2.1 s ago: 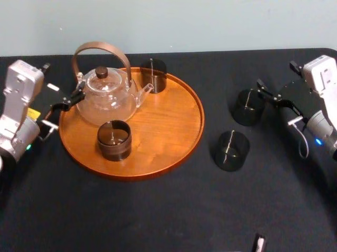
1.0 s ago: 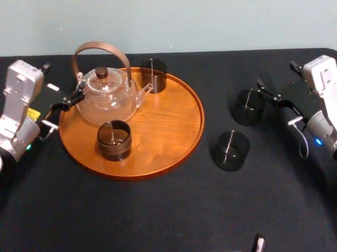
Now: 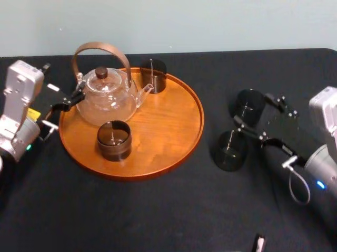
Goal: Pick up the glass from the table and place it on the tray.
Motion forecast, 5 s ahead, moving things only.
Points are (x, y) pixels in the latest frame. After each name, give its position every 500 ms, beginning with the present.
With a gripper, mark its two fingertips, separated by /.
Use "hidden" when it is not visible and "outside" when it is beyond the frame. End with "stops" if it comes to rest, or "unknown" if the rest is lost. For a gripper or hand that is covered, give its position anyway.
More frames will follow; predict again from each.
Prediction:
smoky glass cup: (232, 151) (232, 151) (232, 151) (232, 151) (232, 151) (232, 151) (231, 149) (229, 147) (229, 146) (228, 144) (225, 137)
robot's right gripper: (237, 117)/(266, 98) (229, 139)/(257, 119) (229, 147)/(256, 129) (227, 154)/(254, 136) (225, 158)/(251, 141) (223, 158)/(249, 142) (219, 154)/(244, 138) (213, 151)/(237, 136) (214, 150)/(237, 136) (215, 150)/(237, 136) (211, 141)/(233, 125)

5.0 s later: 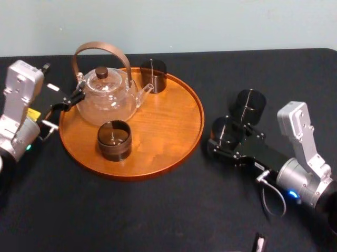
smoky glass cup: (225, 137) (212, 121) (199, 120) (186, 119) (174, 122) (169, 127) (167, 130) (166, 132) stops
robot's right gripper: (211, 141)/(233, 125) (197, 126)/(219, 108) (179, 124)/(200, 106) (172, 124)/(192, 107) (161, 128)/(180, 110) (155, 134)/(173, 115) (154, 134)/(172, 116) (154, 136)/(174, 116) (165, 143)/(186, 123) (201, 138)/(226, 121) (245, 126)/(272, 114)

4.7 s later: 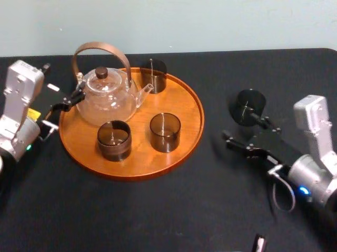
robot's right gripper: (222, 133)/(248, 118) (251, 122)/(278, 112) (252, 113)/(279, 104) (242, 111)/(267, 101) (236, 107)/(261, 97) (233, 106)/(257, 95) stops

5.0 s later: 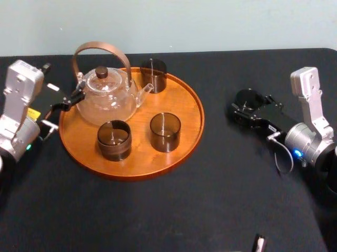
smoky glass cup: (247, 107) (246, 106) (245, 105) (239, 99) (227, 93) (214, 89) (204, 88) (195, 89) (187, 91) (181, 93) (179, 96)
robot's right gripper: (234, 105)/(256, 96) (234, 105)/(256, 96) (234, 105)/(256, 96) (227, 99)/(249, 89) (213, 93)/(234, 81) (200, 90)/(221, 77) (192, 89)/(211, 76) (183, 89)/(202, 75) (175, 91)/(193, 76) (169, 94)/(187, 80) (167, 96)/(185, 82)

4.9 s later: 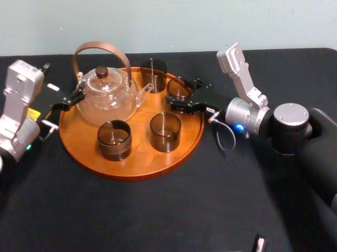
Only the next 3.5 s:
robot's right gripper: (167, 96)/(185, 82) (167, 97)/(186, 81) (170, 100)/(190, 86) (179, 107)/(199, 92) (194, 106)/(217, 91) (224, 96)/(250, 83) (249, 87)/(277, 77) (248, 87)/(276, 77)

